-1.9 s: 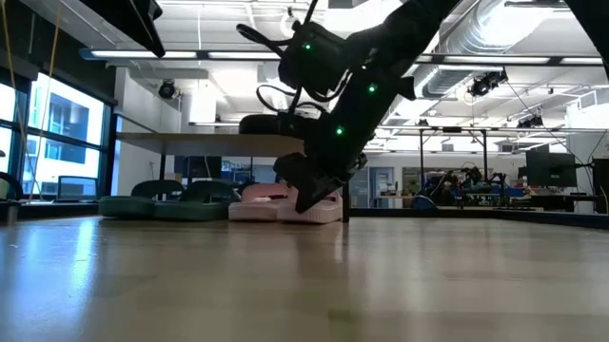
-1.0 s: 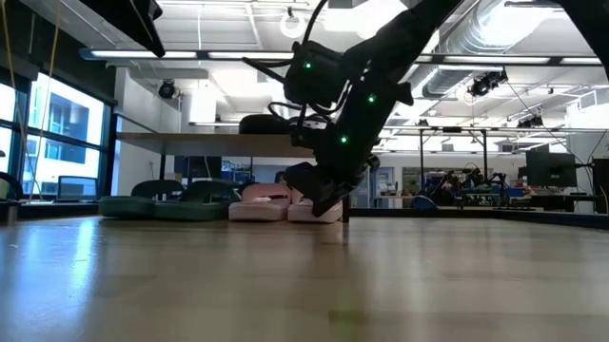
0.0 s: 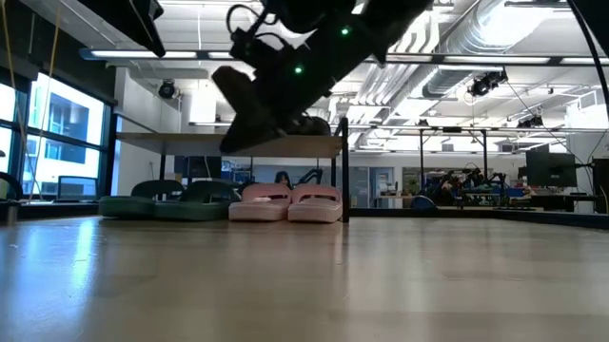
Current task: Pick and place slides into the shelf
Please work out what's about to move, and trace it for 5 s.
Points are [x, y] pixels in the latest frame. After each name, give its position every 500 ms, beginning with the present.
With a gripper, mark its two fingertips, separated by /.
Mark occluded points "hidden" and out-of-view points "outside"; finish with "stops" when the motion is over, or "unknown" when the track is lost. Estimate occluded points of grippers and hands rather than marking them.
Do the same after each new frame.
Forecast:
robot's left gripper: [164, 48]/[153, 40] [146, 42]/[127, 25] [135, 119]/[111, 112] [148, 165]/[130, 169] [160, 193]/[159, 194] [162, 204]/[161, 205] [172, 216]/[172, 216] [189, 215]/[189, 215] [190, 215]/[190, 215] [186, 215]/[186, 215] [185, 208]/[185, 208]
robot's right gripper: [224, 148]/[224, 148] [245, 175]/[245, 175] [293, 196]/[293, 196] [291, 187]/[291, 187] [296, 194]/[296, 194] [297, 199]/[297, 199] stops

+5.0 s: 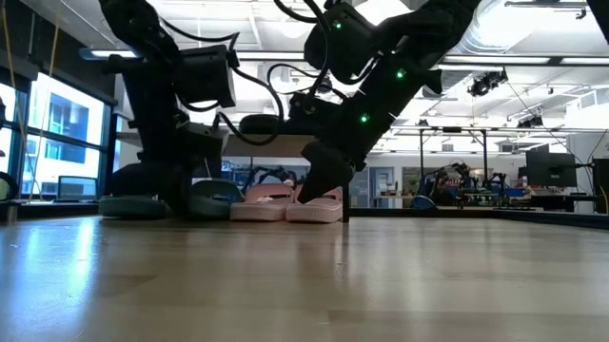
robot's left gripper: [185, 208]/[185, 208] [187, 206]/[179, 215] [182, 208]/[170, 218] [177, 209]/[165, 219] [177, 206]/[164, 214] [133, 197]/[121, 205] [121, 198]/[119, 201] [103, 198]/[103, 198] [105, 206]/[105, 206] [114, 208]/[114, 208] [115, 209]/[115, 210]

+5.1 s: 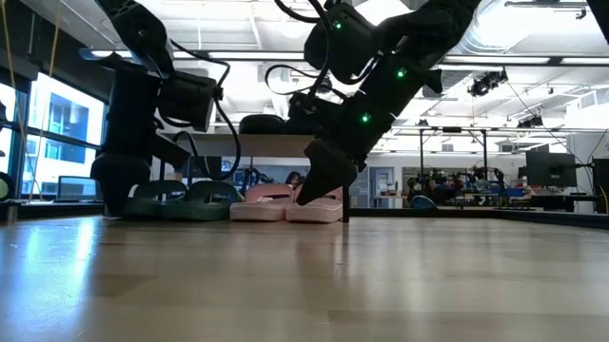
robot's left gripper: [115, 209]/[115, 210] [112, 208]/[110, 214] [111, 207]/[109, 212] [105, 206]/[101, 206] [101, 201]/[94, 195] [153, 147]/[146, 136] [177, 97]/[169, 84] [203, 55]/[195, 40] outside outside outside
robot's right gripper: [297, 202]/[297, 202] [297, 202]/[297, 202] [298, 202]/[298, 202] [298, 203]/[298, 203] [299, 204]/[299, 204] [299, 198]/[299, 198] [340, 152]/[340, 152] [391, 61]/[391, 61] outside outside outside

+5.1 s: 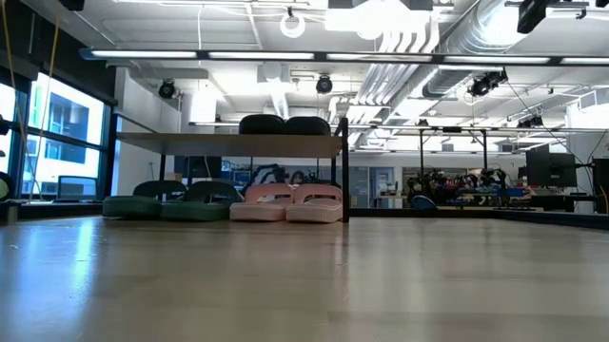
robot's left gripper: outside outside outside outside [148, 10]/outside [153, 30]/[141, 15] [155, 63]/[144, 50] [160, 76]/[151, 64] stops
robot's right gripper: outside outside outside outside [493, 2]/[493, 2] [484, 28]/[484, 28] [478, 71]/[478, 71] [473, 85]/[473, 85] stops

